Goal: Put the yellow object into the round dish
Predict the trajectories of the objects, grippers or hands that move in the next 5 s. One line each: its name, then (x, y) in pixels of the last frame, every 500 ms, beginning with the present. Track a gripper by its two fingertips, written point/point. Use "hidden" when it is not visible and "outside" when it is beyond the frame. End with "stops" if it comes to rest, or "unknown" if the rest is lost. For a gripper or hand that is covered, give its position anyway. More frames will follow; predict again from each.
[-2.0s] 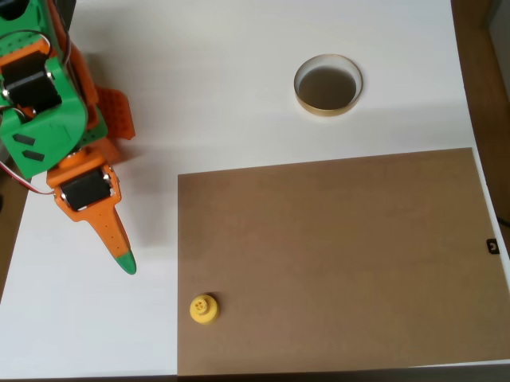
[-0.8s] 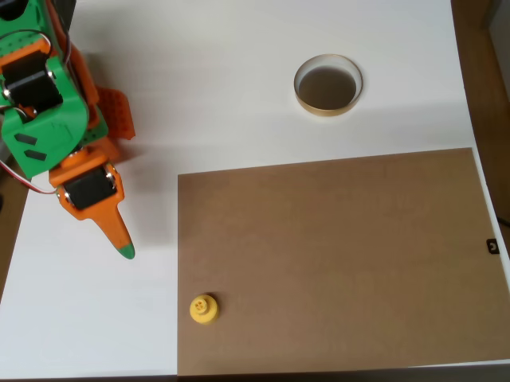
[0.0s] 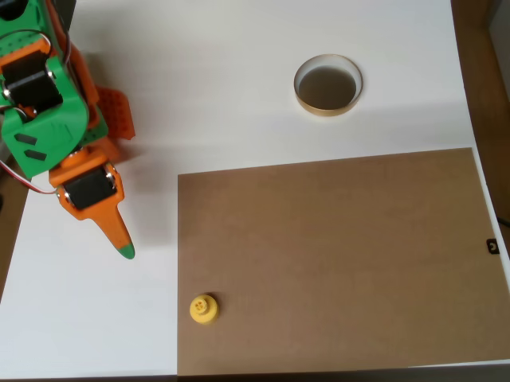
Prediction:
gripper: (130, 256)/(130, 257) (130, 256)/(130, 256) (130, 256)/(130, 256) (130, 256)/(130, 256) (130, 256)/(131, 257) (120, 256)/(125, 265) (126, 257)/(133, 269) (151, 259)/(167, 280) (166, 275)/(186, 307) (186, 289)/(204, 315) (193, 290)/(215, 322)

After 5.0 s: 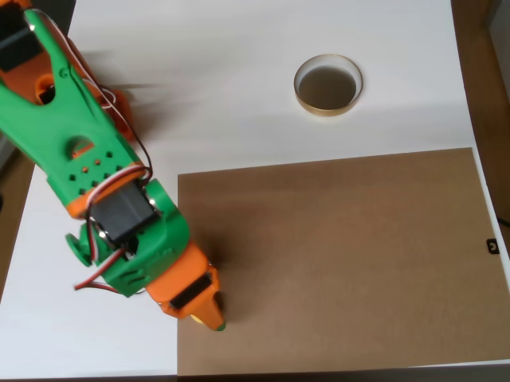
small yellow cylindrical piece: (204, 309) (204, 309) hidden hidden hidden hidden (205, 269) (233, 205) (267, 124) (272, 82) (284, 69)
gripper: (193, 290)/(215, 322) (197, 289)/(219, 317) (192, 301)/(212, 329) (191, 304)/(205, 326) (198, 300)/(209, 316) (197, 298)/(206, 312) (199, 270)/(209, 281) (237, 198)/(252, 203) (267, 126)/(284, 124) (261, 94)/(277, 89) (274, 77)/(288, 72)

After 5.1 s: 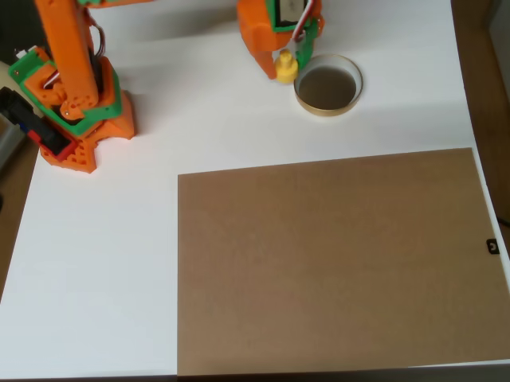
small yellow cylindrical piece: (286, 67) (303, 75) (316, 73) (329, 71) (326, 73) stops
gripper: (276, 78)/(290, 73) (292, 85)/(305, 80) (317, 79)/(331, 74) (319, 82)/(332, 77) (311, 80)/(333, 72) (318, 88)/(358, 75) (319, 99)/(371, 86) (267, 179)/(322, 184) (195, 231)/(230, 254) (152, 262)/(174, 292) (137, 266)/(153, 295)

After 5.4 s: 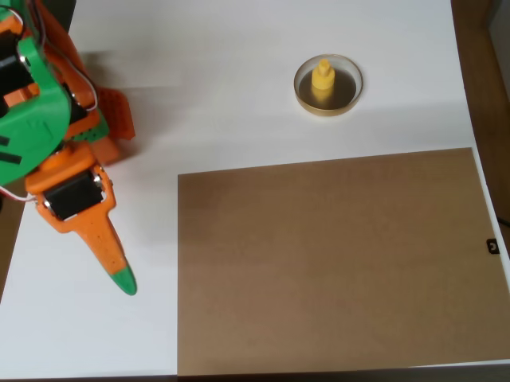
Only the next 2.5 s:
gripper: (124, 265)/(135, 294) (121, 266)/(131, 292) (139, 254)/(155, 276) (132, 257)/(140, 277) (122, 262)/(124, 285) unknown

